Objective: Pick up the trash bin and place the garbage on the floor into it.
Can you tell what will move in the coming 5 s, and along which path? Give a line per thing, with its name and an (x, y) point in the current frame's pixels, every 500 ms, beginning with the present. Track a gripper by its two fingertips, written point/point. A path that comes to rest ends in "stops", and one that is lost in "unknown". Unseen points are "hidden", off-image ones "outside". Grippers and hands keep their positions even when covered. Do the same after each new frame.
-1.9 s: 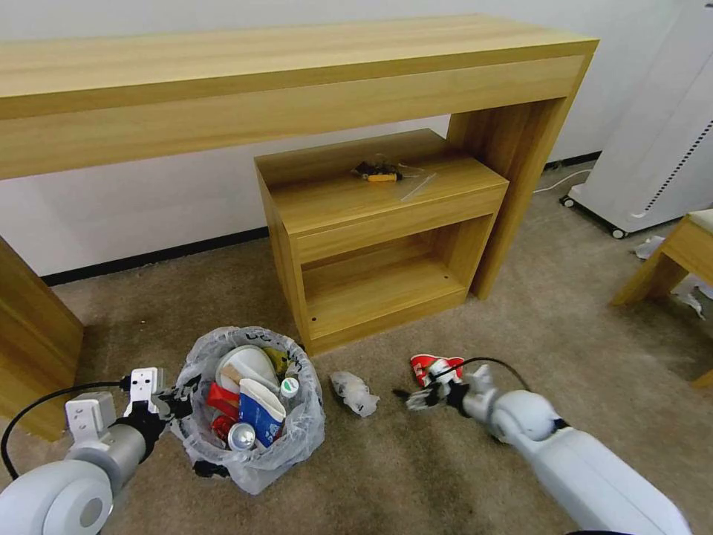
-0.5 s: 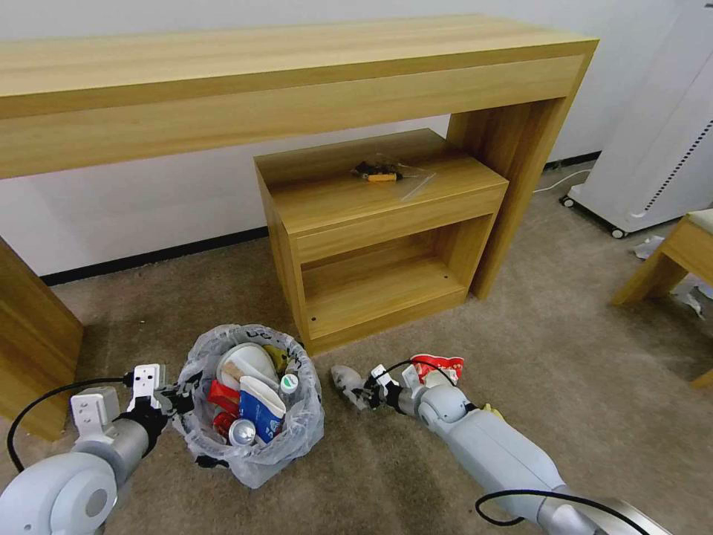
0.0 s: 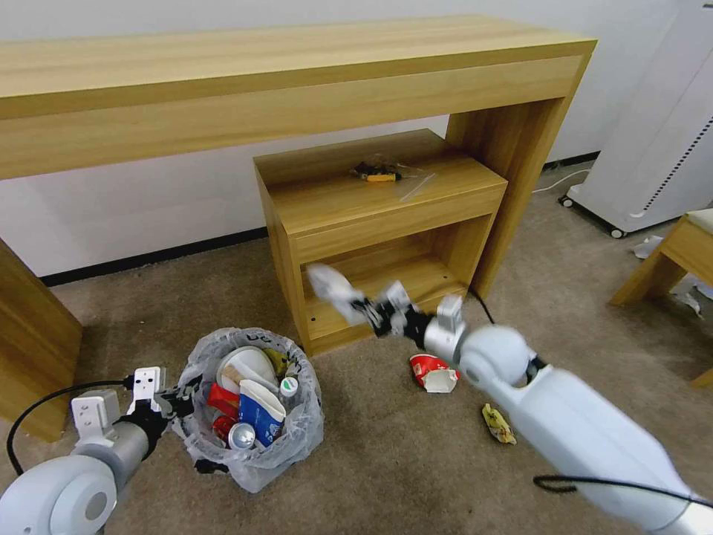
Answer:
trash bin with plastic liner: (248, 408) (252, 406) (253, 404) (254, 404) (255, 406) (255, 408) (258, 410) stops
crumpled white plastic bag: (336, 293) (228, 371) (237, 392) (244, 409) (245, 411) (246, 412) (248, 416) stops
yellow snack wrapper: (498, 424) hidden hidden hidden hidden (488, 424) (455, 425) (439, 426) (441, 426) (438, 426) (444, 406)
crushed red paper cup: (437, 372) (437, 372) (437, 372) (436, 372) (432, 372) (429, 372) (398, 373) (384, 373) stops
robot's right gripper: (356, 311)/(356, 311) (242, 365)/(242, 366) (255, 379)/(243, 398) (268, 350)/(237, 392) (368, 279)/(329, 306) (505, 317)/(460, 332) (515, 333)/(469, 346) (499, 397)/(462, 405) (464, 419)/(431, 427) (442, 419)/(422, 423) (439, 415)/(436, 415)

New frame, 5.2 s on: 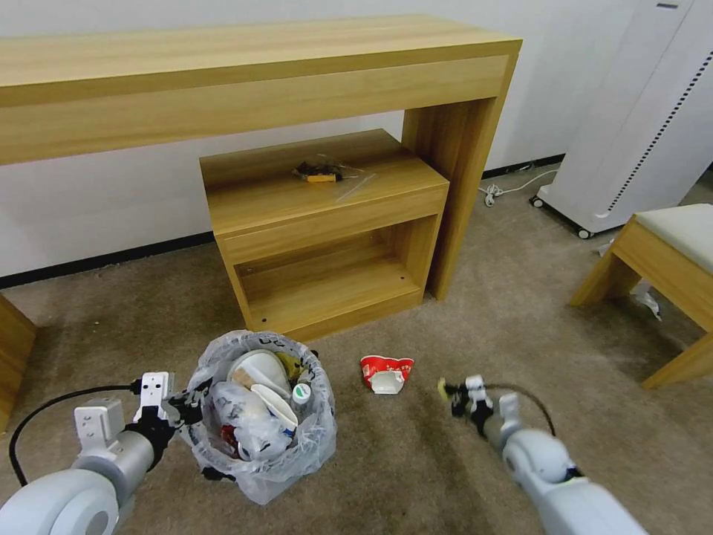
trash bin with plastic liner: (260, 415) (255, 416) (254, 414) (252, 415) (251, 418) (250, 421) (245, 422) (238, 429) stops
crumpled white plastic bag: (250, 420) (246, 420) (245, 419) (243, 420) (242, 423) (241, 425) (236, 426) (229, 434) stops
yellow snack wrapper: (450, 393) (359, 293) (278, 353) (251, 384) (259, 396) (267, 408) (265, 411) stops
crushed red paper cup: (387, 373) (387, 373) (387, 373) (387, 375) (387, 378) (387, 382) (389, 398) (389, 398) (389, 396) (391, 387) (388, 362)
robot's left gripper: (210, 382)/(210, 382) (207, 384)/(207, 384) (202, 384)/(202, 384) (204, 383)/(204, 383) (200, 387)/(200, 387) (201, 389)/(201, 389) (197, 393)/(197, 393) (188, 401)/(188, 401) (194, 400)/(194, 400) stops
robot's right gripper: (445, 388)/(445, 388) (355, 285)/(355, 285) (238, 372)/(237, 372) (251, 358)/(229, 382) (418, 292)/(375, 313) (496, 320)/(450, 335) (472, 351)/(435, 370) (432, 383)/(412, 413) (417, 377)/(403, 409) (408, 388)/(400, 403) (397, 375)/(397, 375)

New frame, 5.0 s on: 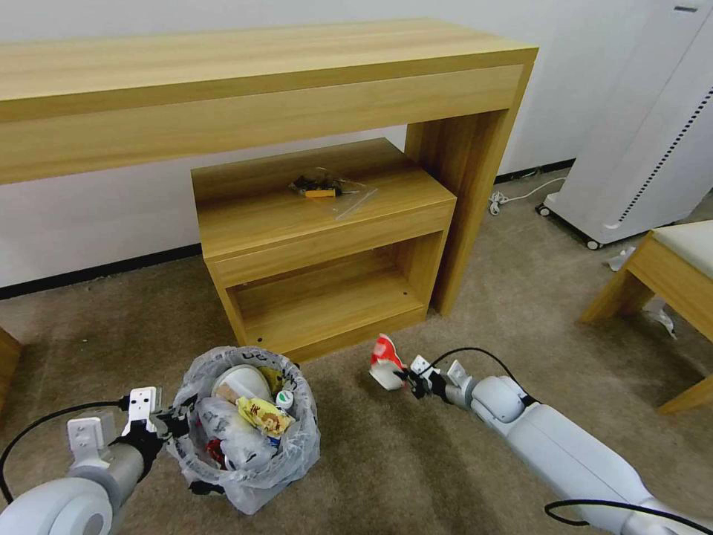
trash bin with plastic liner: (244, 428) (241, 429) (241, 427) (239, 424) (234, 422) (215, 422) (199, 427) (195, 428) stops
crumpled white plastic bag: (234, 432) (231, 434) (232, 433) (231, 431) (227, 430) (209, 429) (195, 432) (193, 432) (184, 431) stops
yellow snack wrapper: (264, 416) (261, 416) (260, 415) (259, 414) (255, 414) (235, 410) (218, 412) (214, 410) (205, 409) stops
crushed red paper cup: (388, 362) (308, 337) (228, 375) (228, 388) (226, 399) (203, 400) (184, 407) (179, 408) (173, 400) stops
robot's left gripper: (195, 399)/(195, 399) (193, 402)/(193, 402) (194, 397)/(194, 397) (195, 394)/(195, 394) (185, 395)/(185, 395) (161, 398)/(161, 398) (145, 417)/(145, 417) (141, 420)/(141, 420) (124, 423)/(150, 412) (63, 428)/(117, 407) (34, 371)/(106, 360)
robot's right gripper: (397, 375)/(397, 375) (323, 310)/(323, 310) (243, 410)/(243, 410) (259, 374)/(245, 401) (310, 305)/(271, 345) (474, 304)/(427, 323) (530, 316)/(476, 331) (525, 311)/(472, 326) (518, 314)/(466, 328) (520, 309)/(466, 321) (543, 339)/(482, 344)

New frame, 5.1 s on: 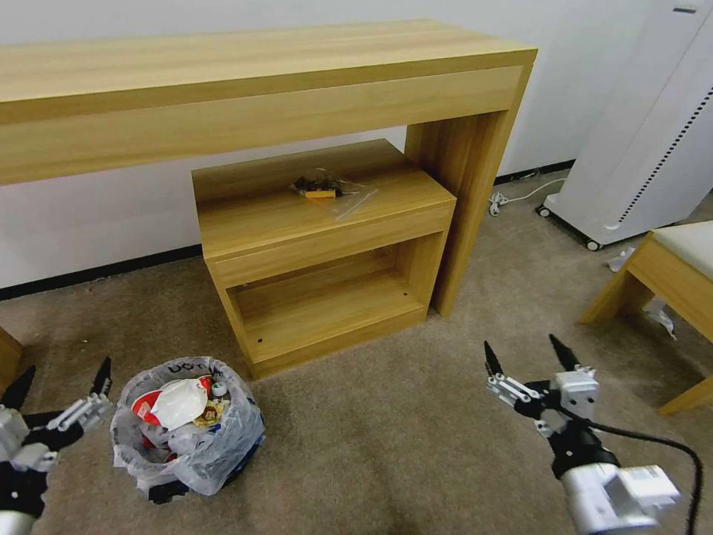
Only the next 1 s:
robot's left gripper: (36, 373)/(111, 363) (65, 382)/(136, 376) (66, 383)/(136, 376)
robot's right gripper: (550, 339)/(485, 345) (575, 339)/(501, 343) (574, 339)/(501, 344)

